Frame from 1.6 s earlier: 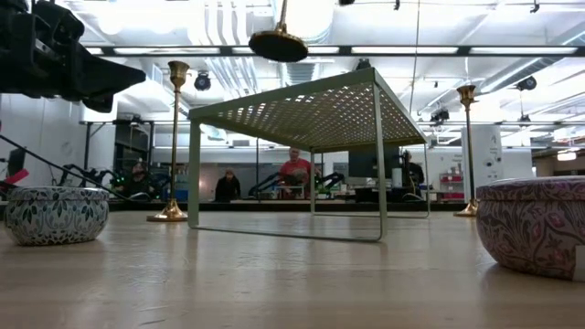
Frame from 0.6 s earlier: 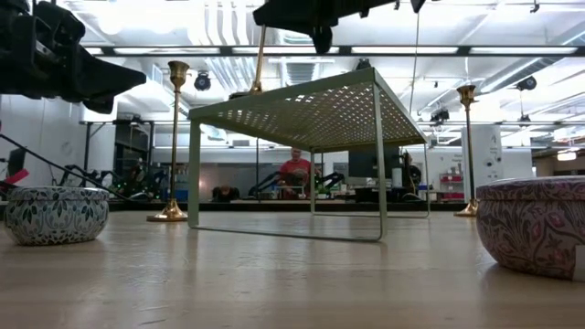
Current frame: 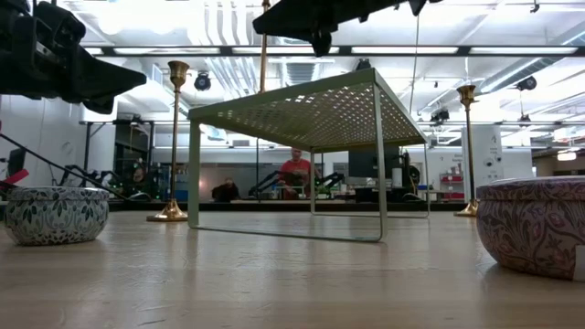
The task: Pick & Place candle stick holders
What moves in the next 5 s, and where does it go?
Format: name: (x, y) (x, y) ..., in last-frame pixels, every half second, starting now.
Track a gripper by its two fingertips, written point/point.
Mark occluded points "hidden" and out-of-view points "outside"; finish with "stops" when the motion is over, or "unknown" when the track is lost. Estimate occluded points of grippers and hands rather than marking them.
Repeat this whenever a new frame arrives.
robot's right gripper: (254, 27)/(255, 28) (255, 26)/(257, 34) (271, 34)/(275, 47) (326, 9)/(322, 28) outside outside outside/(538, 110) outside/(512, 164) outside/(477, 179) outside/(485, 208) outside/(491, 236)

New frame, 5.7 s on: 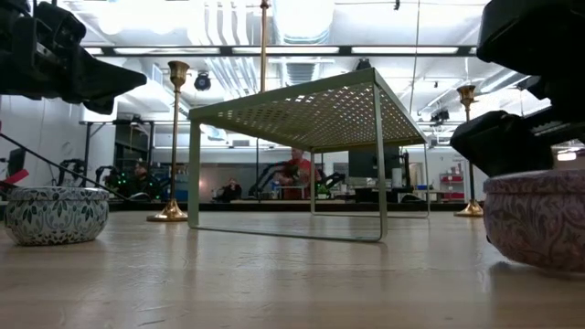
round pink patterned candle tin: (547, 220) (540, 72) (461, 14) (373, 36) (353, 74) (348, 87) (346, 94) (344, 99) stops
robot's right gripper: outside/(498, 247) outside/(518, 123) outside/(417, 32) (361, 51)/(360, 72) (343, 78)/(346, 96) (337, 91)/(346, 107) (333, 98)/(344, 114) (328, 114)/(339, 127) (330, 113)/(342, 127) (342, 95)/(351, 114) (397, 19)/(385, 60)

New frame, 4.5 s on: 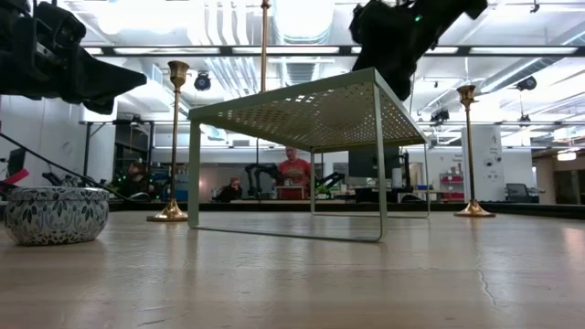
pink glass candle holder: hidden hidden hidden hidden hidden hidden hidden hidden (536, 56) (415, 41) (391, 66)
robot's right gripper: (342, 95)/(351, 114) (397, 19)/(385, 60) outside/(442, 33) outside outside outside outside outside (537, 16)/(535, 18) (419, 28)/(420, 30) (386, 78)/(387, 79)

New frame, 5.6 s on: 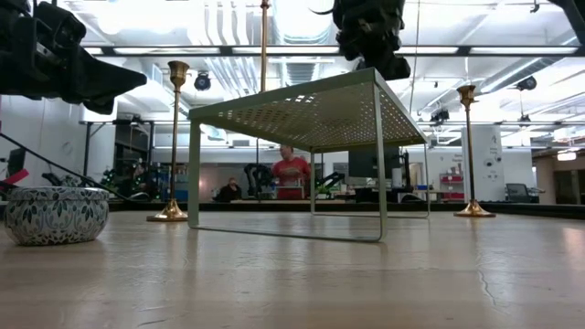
robot's right gripper: (371, 88)/(371, 89) (367, 92)/(368, 93) (367, 92)/(368, 94) (363, 95)/(366, 100) (360, 91)/(365, 99) (358, 73)/(363, 84) (390, 52)/(395, 60) (432, 81)/(440, 85) (471, 122)/(480, 120) (466, 126)/(475, 124) (458, 122)/(463, 121)

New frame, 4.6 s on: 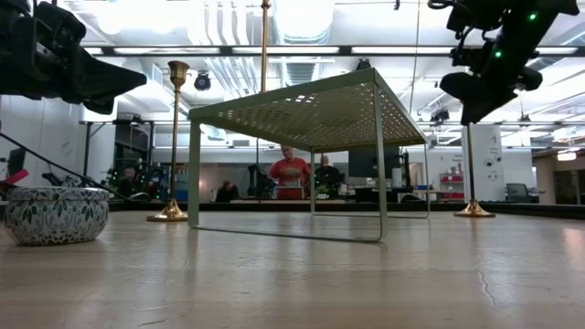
tall brass candlestick: (471, 154) (467, 154) (474, 154) (467, 148) (496, 144) (552, 82) (554, 195) (553, 198) (505, 194) (409, 181) (312, 167)
robot's right gripper: (463, 125)/(471, 123) (457, 121)/(460, 120) (458, 123)/(459, 123) (455, 113)/(455, 113) (474, 94)/(474, 95) outside outside (520, 5)/(520, 5) outside outside (527, 157)/(516, 162)

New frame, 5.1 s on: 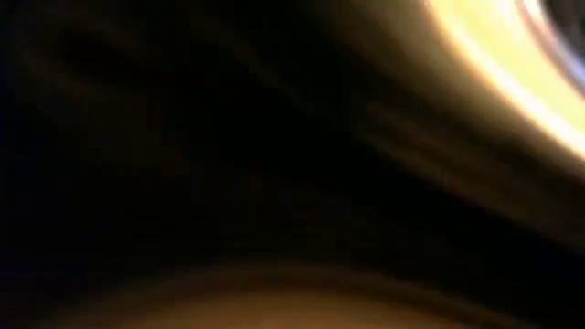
tall brass candlestick: (292, 164) (247, 201) (224, 201) (160, 219) (131, 229) (105, 237) (90, 242) (89, 241) (95, 239) (110, 237) (128, 233)
robot's right gripper: outside/(572, 114) (411, 48)/(401, 59) (340, 35)/(331, 46) (215, 80)/(211, 87) (152, 91)/(150, 96) (117, 172)/(117, 176) (64, 218)/(65, 221) (83, 224)/(83, 227) (91, 202)/(92, 204) (114, 206)/(120, 213) (118, 200)/(135, 209)

